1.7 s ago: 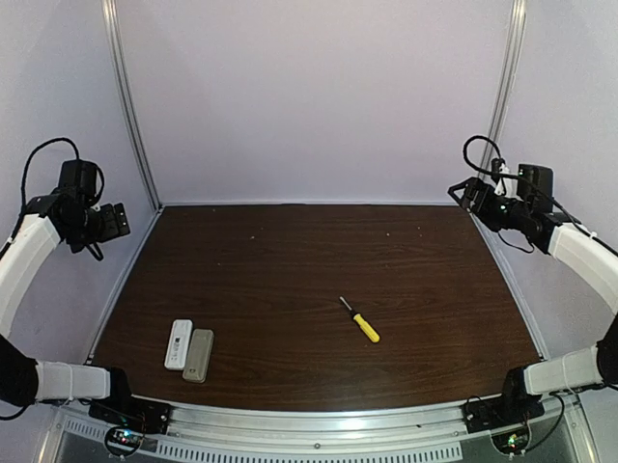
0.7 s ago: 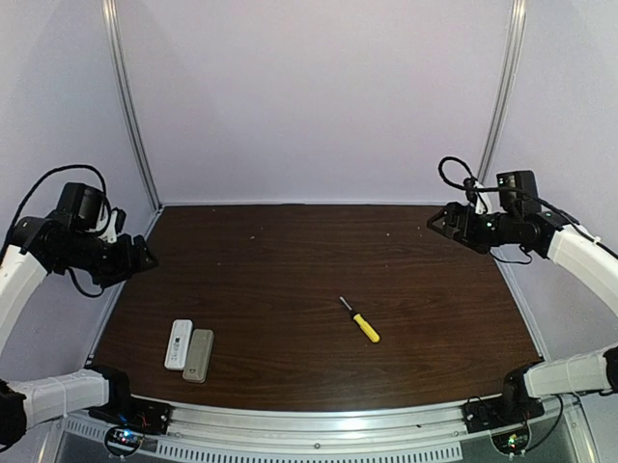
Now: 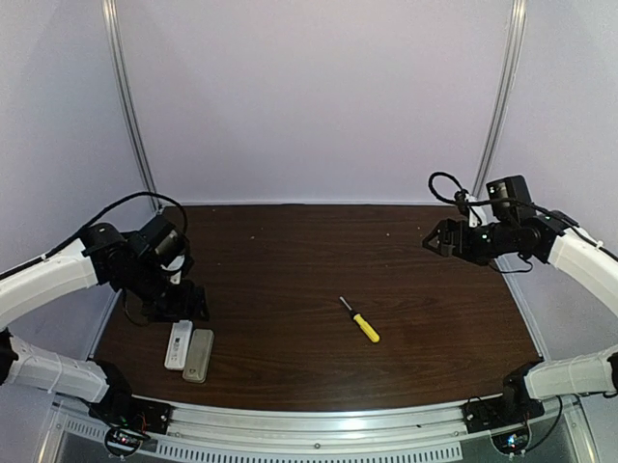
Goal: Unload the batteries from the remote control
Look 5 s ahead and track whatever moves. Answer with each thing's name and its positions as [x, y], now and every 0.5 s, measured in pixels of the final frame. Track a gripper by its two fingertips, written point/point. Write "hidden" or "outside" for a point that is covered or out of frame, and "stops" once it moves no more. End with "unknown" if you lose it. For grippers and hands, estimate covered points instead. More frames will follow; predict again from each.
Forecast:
grey remote control: [198, 355] [198, 355] [198, 355] [198, 355] [202, 354] [217, 349] [252, 331] [274, 329] [284, 328] stops
grey battery cover: [196, 366] [196, 366] [196, 366] [196, 366] [200, 365] [216, 359] [253, 339] [276, 337] [286, 337] stops
robot's left gripper: [179, 319]/[208, 317] [185, 338]/[215, 336] [189, 349]/[219, 347] [188, 353]/[220, 352] [191, 359]/[218, 359] [208, 351]/[229, 349] [251, 332]/[272, 327] [274, 334]/[296, 326] [267, 335]/[304, 321] [246, 296]/[285, 286] [209, 288]/[248, 288]
robot's right gripper: [424, 244]/[452, 252] [431, 252]/[461, 259] [432, 257]/[462, 264] [430, 258]/[460, 266] [430, 258]/[460, 265] [431, 260]/[461, 268] [429, 262]/[459, 270] [434, 263]/[465, 270] [428, 272]/[459, 277] [392, 284]/[427, 283] [333, 310]/[376, 305]

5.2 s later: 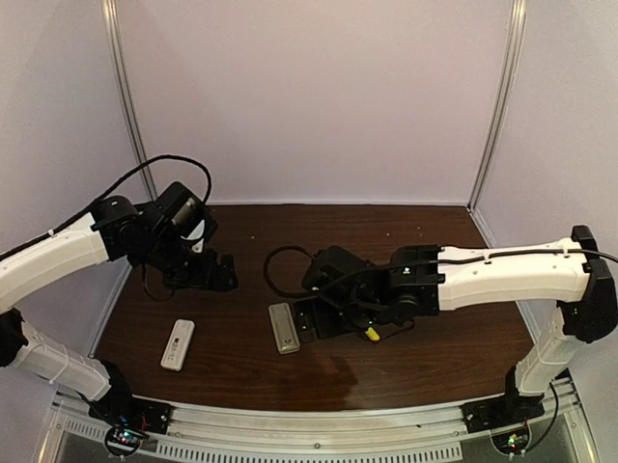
grey remote control: [284, 328] hidden hidden hidden hidden [291, 326] [290, 311] [288, 294] [285, 281] [279, 273] [277, 270]
grey battery cover: [286, 337] hidden hidden hidden hidden hidden [300, 305] [299, 299] [295, 286] [291, 278] [289, 276]
robot's left gripper: [198, 283]/[236, 284] [183, 287]/[222, 286] [173, 288]/[211, 285] [171, 295]/[209, 290] [175, 298]/[214, 293] [190, 297]/[226, 292] [201, 276]/[222, 263] [235, 277]/[248, 259] [250, 279]/[262, 259] [260, 274]/[268, 256] [263, 271]/[266, 263]
robot's right gripper: [298, 322]/[343, 313] [270, 348]/[310, 332] [278, 356]/[309, 342] [280, 350]/[307, 338] [282, 347]/[302, 338] [287, 347]/[305, 337] [299, 326]/[315, 311] [302, 316]/[316, 298] [299, 306]/[313, 286] [291, 300]/[306, 280] [288, 298]/[303, 278]

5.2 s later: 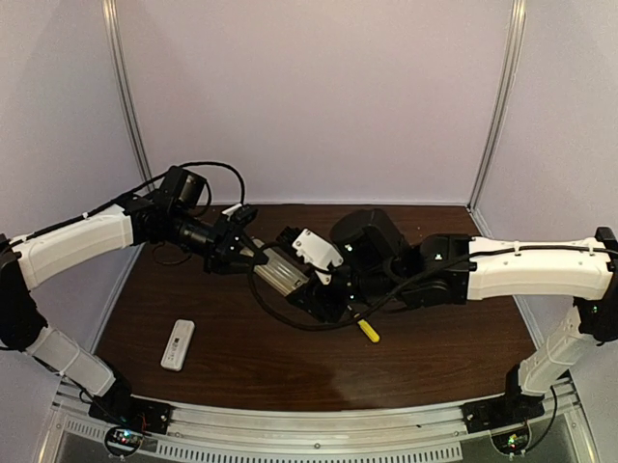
grey remote control: [276, 269] [276, 258] [274, 239] [268, 228] [266, 226] [266, 224] [265, 227] [265, 228] [266, 226] [268, 224] [273, 223]
grey battery cover: [289, 276] [289, 264] [289, 244] [284, 232] [283, 228] [282, 226] [281, 229] [280, 230] [282, 228] [283, 226] [288, 225]
robot's left gripper: [264, 268]/[266, 262] [265, 258]/[267, 252] [262, 238]/[264, 233] [260, 232]/[263, 227] [256, 225]/[260, 221] [256, 226]/[259, 221] [255, 228]/[259, 224] [255, 230]/[258, 226] [256, 229]/[260, 225] [256, 228]/[260, 223] [263, 224]/[267, 220]
robot's right gripper: [288, 298]/[304, 278] [286, 276]/[325, 251] [310, 213]/[352, 231] [286, 198]/[317, 227] [275, 200]/[303, 227] [272, 204]/[300, 229] [272, 207]/[299, 230] [272, 210]/[298, 232] [271, 211]/[297, 233] [273, 211]/[297, 233] [281, 207]/[303, 228]

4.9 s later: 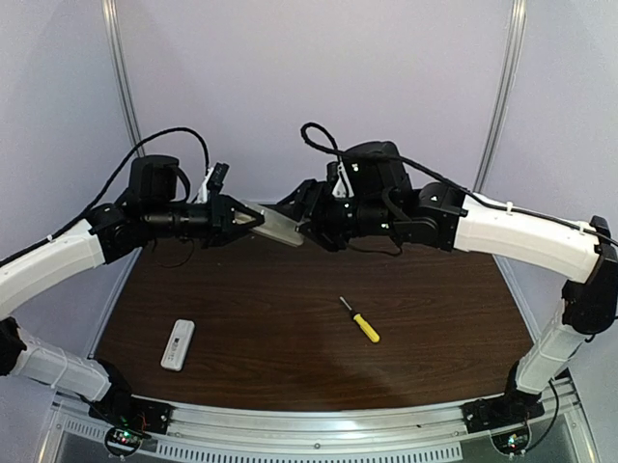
grey remote control: [268, 223] [284, 224] [300, 217] [306, 216] stops
grey battery cover: [284, 225] [300, 225] [316, 218] [323, 218] stops
robot's left gripper: [260, 224]/[263, 220] [277, 225]/[281, 221] [292, 218]/[296, 214] [296, 218]/[300, 214] stops
robot's right gripper: [278, 207]/[300, 228] [295, 209]/[317, 229] [313, 206]/[333, 228] [322, 204]/[342, 225] [323, 204]/[343, 225] [324, 204]/[343, 225] [319, 202]/[338, 224] [314, 197]/[332, 218] [323, 194]/[344, 213] [322, 199]/[343, 217] [318, 202]/[340, 219]

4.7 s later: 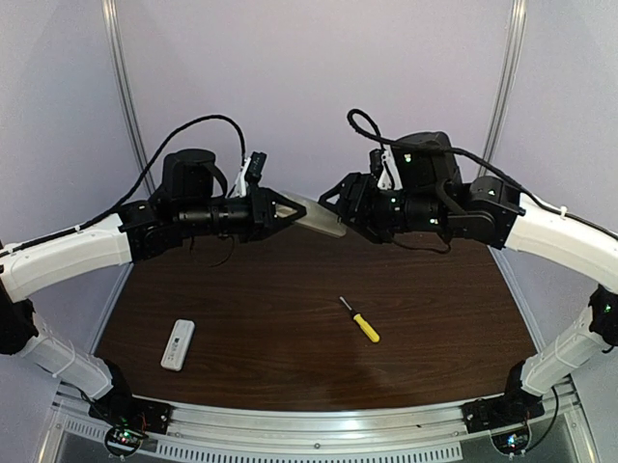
grey remote control: [311, 214] [309, 215] [305, 215] [304, 215] [305, 216] [305, 217] [304, 219] [303, 220] [298, 218] [292, 212] [286, 205]
grey battery cover: [327, 216] [324, 216] [320, 216] [320, 217] [320, 218] [319, 219] [319, 220] [317, 222] [312, 219] [307, 212] [303, 205]
robot's left gripper: [301, 216]/[305, 212] [299, 217]/[304, 213] [294, 216]/[298, 212] [293, 216]/[297, 212] [295, 218]/[300, 214] [295, 221]/[299, 217] [294, 221]/[299, 218] [293, 223]/[298, 219] [289, 220]/[294, 217] [282, 212]/[286, 209] [278, 208]/[282, 205]
robot's right gripper: [320, 201]/[342, 218] [315, 201]/[336, 218] [308, 197]/[328, 215] [323, 218]/[346, 233] [319, 209]/[342, 224] [312, 210]/[336, 224] [310, 210]/[335, 224] [307, 213]/[331, 227] [306, 209]/[326, 224] [304, 198]/[320, 215] [304, 192]/[316, 209]

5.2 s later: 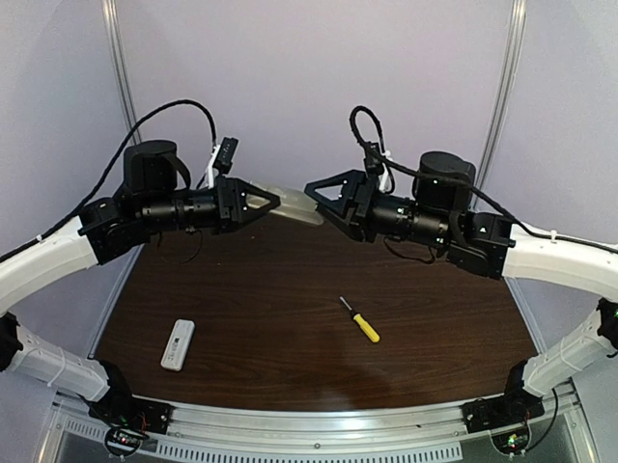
grey remote control: [285, 203] [285, 202] [287, 204] [287, 206] [287, 207] [291, 219] [292, 219] [286, 245] [280, 275] [282, 295] [288, 310]
grey battery cover: [301, 203] [302, 202] [304, 204] [304, 206] [304, 207] [302, 221] [323, 316] [336, 330] [348, 333] stops
robot's left gripper: [276, 206]/[280, 203] [276, 205]/[279, 201] [277, 206]/[280, 203] [276, 207]/[280, 203] [277, 209]/[281, 205] [281, 221]/[285, 218] [281, 221]/[285, 218] [277, 241]/[282, 238] [271, 273]/[275, 270] [274, 300]/[278, 297] [285, 315]/[289, 312]
robot's right gripper: [305, 189]/[316, 207] [307, 189]/[316, 207] [310, 191]/[318, 209] [309, 193]/[318, 210] [309, 196]/[319, 213] [310, 197]/[316, 214] [307, 202]/[314, 218] [311, 223]/[326, 235] [343, 243]/[371, 247] [363, 266]/[396, 261] [367, 284]/[401, 276]

